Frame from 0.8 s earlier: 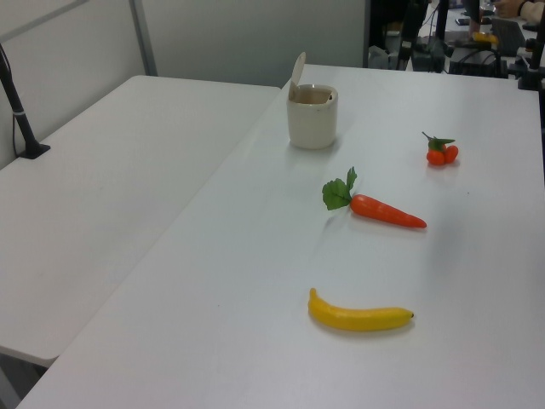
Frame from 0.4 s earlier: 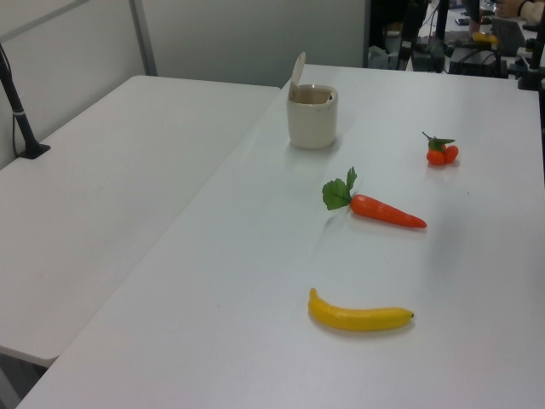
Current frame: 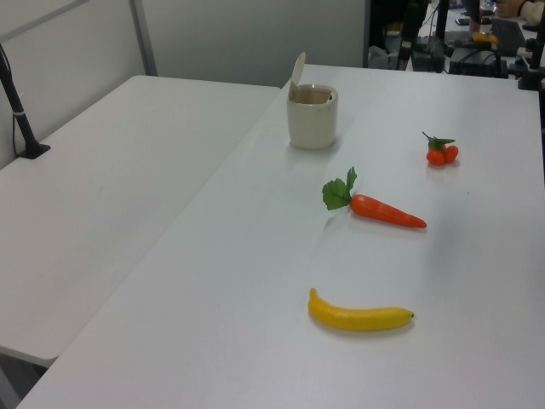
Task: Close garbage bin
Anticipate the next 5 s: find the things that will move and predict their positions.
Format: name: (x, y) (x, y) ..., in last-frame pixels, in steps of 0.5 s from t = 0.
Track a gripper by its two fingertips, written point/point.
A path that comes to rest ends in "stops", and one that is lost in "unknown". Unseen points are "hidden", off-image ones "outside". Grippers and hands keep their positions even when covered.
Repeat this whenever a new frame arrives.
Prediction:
cream garbage bin lid: (297, 74) (297, 74) (297, 74) (297, 74) (297, 74) (297, 74) (297, 74) (297, 74) (298, 75) (302, 81) (308, 89)
gripper: (408, 47)/(402, 59) (402, 55)/(399, 60) (397, 59)/(397, 59) (364, 60)/(364, 60) (332, 39)/(332, 39) (302, 28)/(302, 28) (292, 34)/(292, 35) (293, 50)/(293, 50) (294, 55)/(294, 55) (305, 66)/(305, 66) (320, 80)/(320, 80)

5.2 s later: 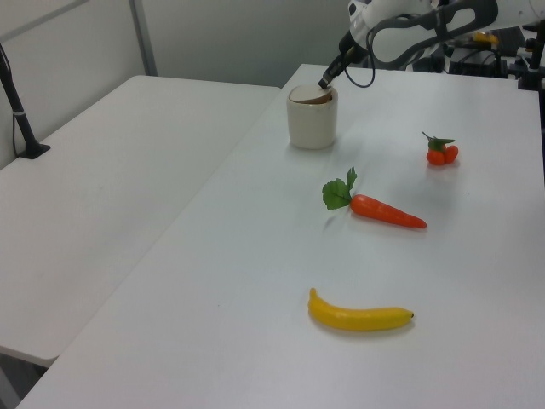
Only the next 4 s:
gripper: (322, 85)/(322, 85) (325, 93)/(325, 93) (325, 94)/(325, 94) (330, 93)/(330, 93) (365, 71)/(362, 74) (410, 51)/(403, 59) (441, 28)/(435, 34) (417, 34)/(407, 41) (405, 46)/(398, 62)

